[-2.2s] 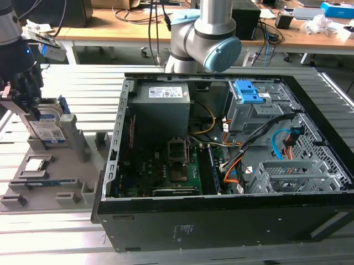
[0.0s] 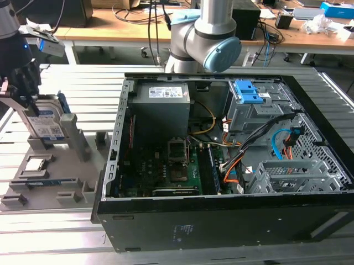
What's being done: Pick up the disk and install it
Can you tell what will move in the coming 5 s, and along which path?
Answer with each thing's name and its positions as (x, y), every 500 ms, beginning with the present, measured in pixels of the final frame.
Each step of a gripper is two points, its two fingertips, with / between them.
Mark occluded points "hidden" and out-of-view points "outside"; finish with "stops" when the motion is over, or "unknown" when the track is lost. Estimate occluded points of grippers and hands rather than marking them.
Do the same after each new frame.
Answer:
hard disk in blue caddy: (46, 119) (45, 117) (44, 114) (43, 112) (42, 110) (41, 109) (41, 108) (39, 104) (38, 102) (36, 99) (34, 95)
gripper: (36, 109)/(32, 117) (35, 106)/(31, 114) (33, 102)/(28, 110) (32, 100)/(27, 108) (31, 98)/(26, 106) (30, 97)/(26, 105) (30, 96)/(25, 104) (28, 92)/(23, 100) (25, 88)/(20, 96) (24, 85)/(19, 93) (21, 80)/(16, 88)

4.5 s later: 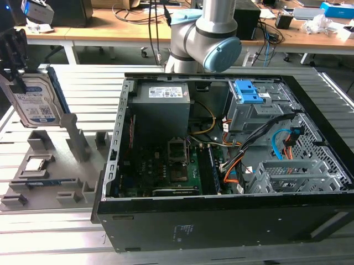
hard disk in blue caddy: (36, 99) (34, 95) (32, 89) (30, 82) (28, 77) (25, 72) (23, 65) (20, 60) (18, 56) (16, 52) (15, 49)
gripper: (24, 85)/(19, 93) (21, 80)/(16, 88) (18, 73)/(12, 81) (14, 66)/(8, 74) (11, 61)/(5, 69) (8, 55)/(2, 63) (5, 48)/outside (2, 43)/outside outside outside outside

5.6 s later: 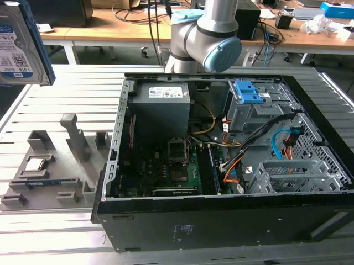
hard disk in blue caddy: (13, 45) (11, 42) (10, 39) (8, 35) (7, 32) (4, 28) (3, 24) (2, 20) (1, 15) (0, 12) (0, 9)

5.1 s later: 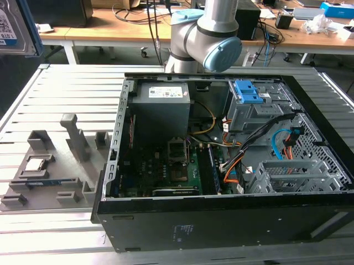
hard disk in blue caddy: (0, 8) (0, 6) (0, 3) (0, 3) (1, 3) (5, 3) (16, 3) (26, 3) (36, 3) (48, 4) (59, 4)

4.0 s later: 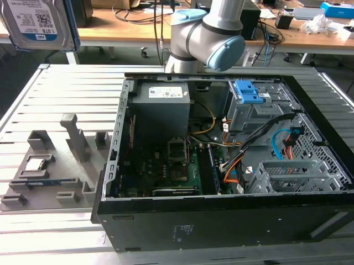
hard disk in blue caddy: (36, 3) (48, 4) (59, 4) (71, 4) (85, 4) (95, 4) (106, 4) (123, 4) (145, 4) (161, 5) (174, 6)

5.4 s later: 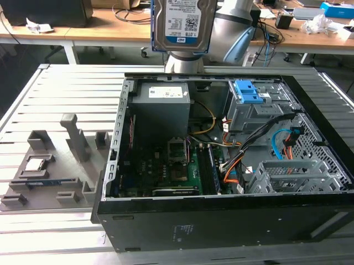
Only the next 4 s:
hard disk in blue caddy: (184, 6) (190, 10) (200, 12) (213, 14) (222, 16) (228, 19) (232, 21) (236, 24) (240, 27)
gripper: outside outside outside outside/(211, 1) outside/(221, 3) (224, 0)/(227, 6) (231, 3)/(235, 9) (233, 7)/(238, 13) (234, 9)/(239, 15)

